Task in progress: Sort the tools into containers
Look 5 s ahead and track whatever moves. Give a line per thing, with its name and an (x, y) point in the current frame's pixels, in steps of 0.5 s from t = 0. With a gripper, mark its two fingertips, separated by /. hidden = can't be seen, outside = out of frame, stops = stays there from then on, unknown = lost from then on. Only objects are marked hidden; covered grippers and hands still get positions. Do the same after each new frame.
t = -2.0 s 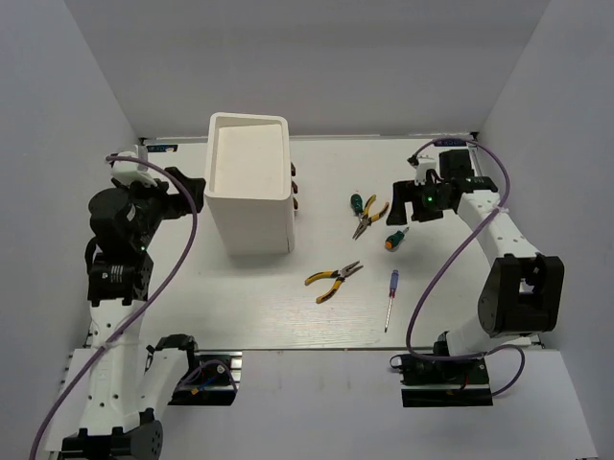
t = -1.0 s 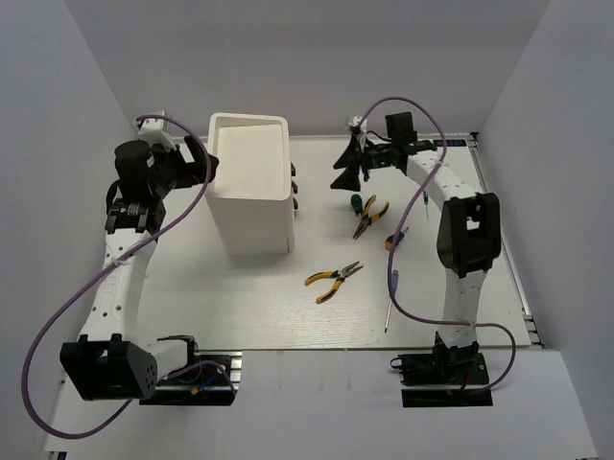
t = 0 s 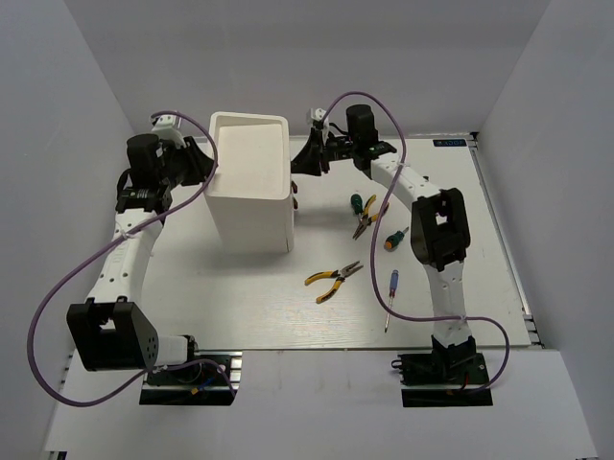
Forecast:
white top drawer: (254, 168) (261, 167) (277, 169) (293, 171) stops
yellow-handled needle-nose pliers: (369, 217) (369, 217) (369, 217) (369, 217) (369, 217) (369, 217) (369, 217) (372, 209) (391, 170) (371, 120) (353, 112)
robot's left gripper: (209, 164)/(216, 163) (213, 160)/(219, 160) (217, 159)/(222, 159) (217, 159)/(223, 158) (208, 159)/(232, 156) (202, 131)/(211, 132) (203, 171)/(218, 171) (205, 171)/(219, 171) (209, 174)/(222, 174) stops
robot's right gripper: (289, 170)/(289, 165) (302, 172)/(302, 172) (315, 170)/(315, 170) (334, 171)/(334, 171) (364, 185)/(375, 173) (379, 217)/(379, 200) (381, 222)/(378, 207) (385, 222)/(385, 222) (409, 181)/(409, 178) (376, 128)/(376, 126) (360, 117)/(360, 114)

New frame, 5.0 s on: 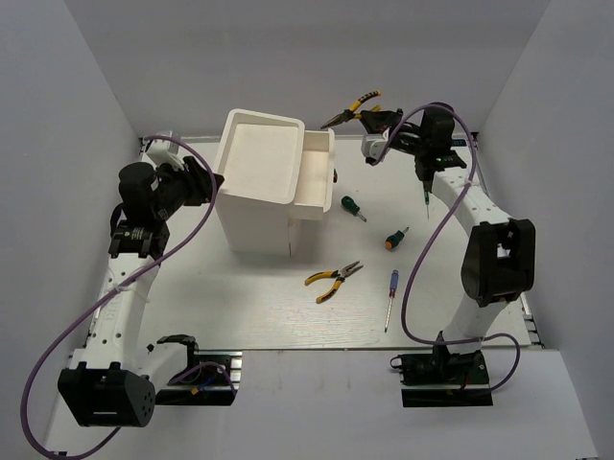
yellow-handled needle-nose pliers: (353, 111) (343, 122) (331, 143) (315, 164) (311, 170) stops
yellow-handled needle-nose pliers: (334, 280) (334, 280) (334, 280) (334, 280) (334, 280) (334, 280) (334, 280) (334, 280) (339, 269) (377, 254) (341, 268)
robot's left gripper: (210, 176)/(222, 176) (210, 178)/(222, 178) (211, 178)/(222, 177) (211, 178)/(222, 177) (257, 171)/(263, 174) (334, 277)/(336, 280) (315, 269)/(326, 282) (312, 271)/(322, 282) (321, 275)/(321, 275) (361, 239)/(361, 239) (336, 186)/(336, 186)
robot's right gripper: (361, 115)/(361, 113) (349, 125)/(349, 123) (338, 142)/(338, 140) (335, 149)/(332, 126) (365, 146)/(375, 119) (383, 231)/(389, 223) (388, 233)/(395, 225) (388, 236)/(396, 228) (389, 240)/(396, 232) (397, 237)/(405, 231) (406, 234)/(414, 228)

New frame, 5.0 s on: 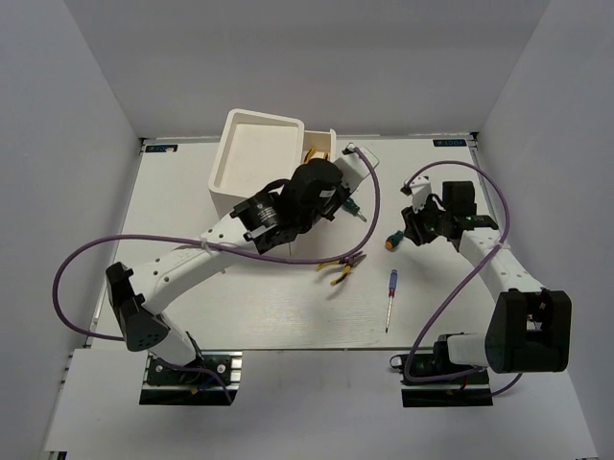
yellow-handled needle-nose pliers: (342, 267) (339, 277) (339, 279) (342, 278) (349, 277) (397, 195) (341, 151) (327, 150) (310, 172) (309, 171) (302, 167)
robot's left gripper: (336, 186)/(336, 186) (348, 246)/(357, 262) (332, 280)/(341, 294) (334, 282)/(340, 290) (340, 289)/(340, 289) (389, 213)/(390, 213) (341, 165)/(341, 165) (327, 161)/(339, 158) (299, 101)/(299, 101) (193, 178)/(207, 172) (209, 178)/(221, 174)
robot's right gripper: (406, 234)/(414, 228) (396, 238)/(410, 227) (397, 239)/(411, 228) (398, 240)/(412, 229) (403, 239)/(417, 230) (436, 229)/(436, 229) (430, 227)/(430, 227) (423, 230)/(429, 228) (398, 208)/(398, 208) (333, 159)/(333, 159) (323, 166)/(323, 166)

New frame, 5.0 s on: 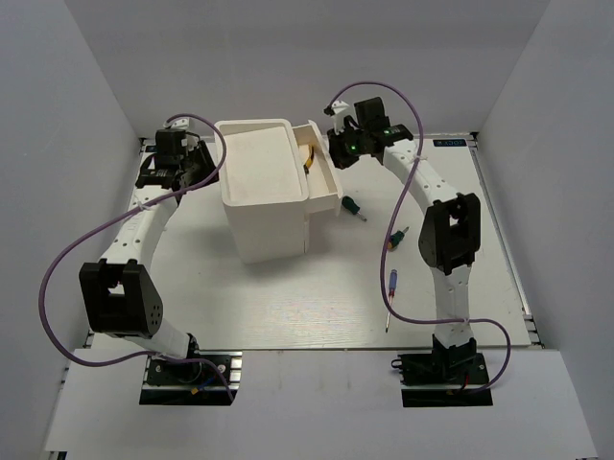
white top drawer: (296, 170) (266, 174) stops
white middle drawer: (269, 192) (270, 192) (273, 192) (273, 192) (273, 192) (274, 192) (274, 192) (301, 191) stops
robot's left gripper: (209, 178)/(221, 174) (210, 181)/(222, 176) (207, 165)/(223, 158) (198, 194)/(224, 183) (199, 214)/(225, 204) (198, 218)/(225, 208) (185, 216)/(213, 203) (173, 185)/(202, 176) (226, 148)/(227, 148) (253, 143)/(275, 152) (310, 159)/(315, 162)
robot's right gripper: (324, 165)/(324, 165) (303, 181)/(303, 181) (321, 183)/(328, 179) (326, 216)/(330, 204) (310, 192)/(312, 176) (308, 198)/(307, 183) (310, 190)/(310, 190) (338, 188)/(339, 186) (394, 185)/(394, 185) (423, 206)/(440, 201) (429, 193)/(429, 193)

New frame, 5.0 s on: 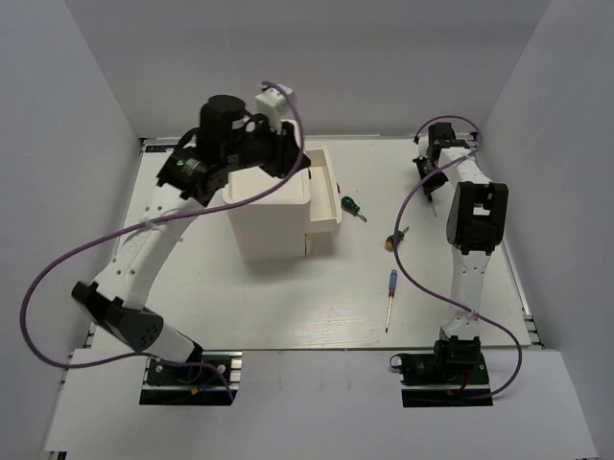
thin black-and-green screwdriver: (429, 195) (379, 169) (333, 155) hidden (322, 190) stops
blue-handled screwdriver: (390, 299) (390, 299) (390, 299) (390, 299) (390, 299) (390, 299) (390, 299) (382, 298) (364, 296) (360, 247) (346, 194)
robot's left gripper: (304, 156)/(310, 160) (330, 174)/(350, 187) (325, 167)/(347, 182) (331, 191)/(352, 206) (380, 237)/(386, 241) (368, 263)/(391, 270) (380, 274)/(403, 282) (378, 282)/(392, 288) (363, 284)/(367, 286) (368, 235)/(373, 237) (341, 167)/(346, 167)
robot's right gripper: (429, 193)/(429, 193) (393, 162)/(393, 162) (325, 153)/(325, 153) (317, 168)/(326, 173) (413, 167)/(418, 168) (438, 207)/(450, 213) (434, 212)/(446, 219) (433, 218)/(444, 225) (435, 214)/(445, 223) (438, 221)/(438, 221) (437, 223)/(437, 223)

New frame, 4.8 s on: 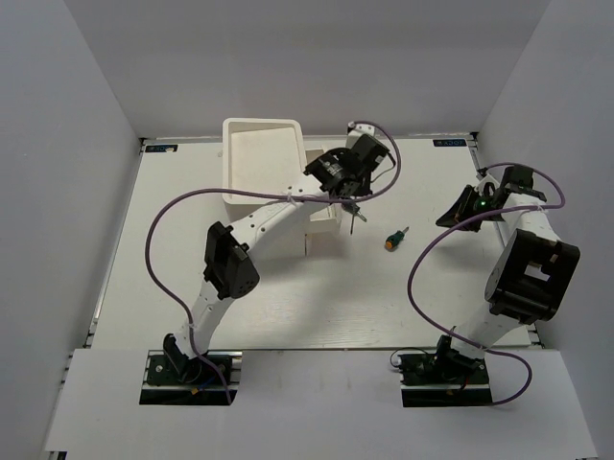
white middle drawer: (302, 191) (302, 191) (302, 191) (302, 191) (297, 191) (284, 192) (273, 194) (268, 196) stops
blue-handled screwdriver: (356, 201) (324, 176) (321, 179) (319, 182) hidden (313, 185) hidden hidden hidden hidden hidden
robot's left gripper: (354, 185)/(359, 185) (321, 149)/(326, 149) (313, 147)/(332, 148) (282, 125)/(289, 125) (190, 185)/(201, 179) (214, 205)/(226, 200) (196, 205)/(218, 193) (197, 202)/(218, 189) (196, 211)/(218, 197) (197, 218)/(218, 204) (197, 219)/(219, 204)
robot's right gripper: (438, 223)/(438, 223) (435, 224)/(435, 224) (427, 212)/(434, 217) (381, 180)/(381, 180) (338, 195)/(338, 195) (313, 199)/(313, 199) (313, 204)/(314, 203) (305, 208)/(306, 208) (323, 227)/(329, 218) (310, 223)/(312, 209) (304, 216)/(304, 215)

